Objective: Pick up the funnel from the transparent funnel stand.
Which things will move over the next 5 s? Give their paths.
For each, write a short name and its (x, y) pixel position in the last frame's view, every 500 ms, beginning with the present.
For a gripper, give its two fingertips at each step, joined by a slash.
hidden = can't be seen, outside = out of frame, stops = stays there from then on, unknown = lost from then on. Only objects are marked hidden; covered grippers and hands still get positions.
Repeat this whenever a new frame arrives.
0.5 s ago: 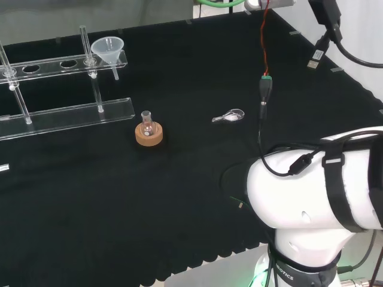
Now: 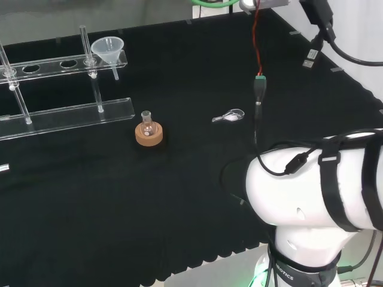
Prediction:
robot gripper: outside outside outside outside outside outside (87, 29)/(96, 2) (85, 38)/(91, 11) (83, 46)/(90, 20) (84, 53)/(91, 28) (86, 56)/(94, 32)

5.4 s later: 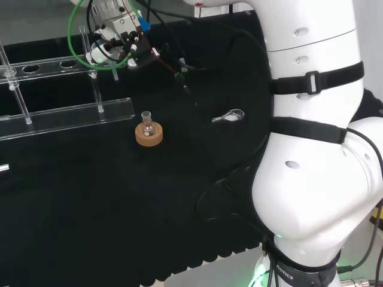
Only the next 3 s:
translucent plastic funnel: (109, 53) (109, 53) (110, 55) (109, 56) (110, 54) (112, 46) (114, 35)
robot gripper: (88, 59)/(97, 35) (92, 57)/(102, 37) (92, 57)/(104, 36) (90, 59)/(105, 38) (92, 59)/(101, 42) (94, 51)/(101, 36) (96, 41)/(102, 26)

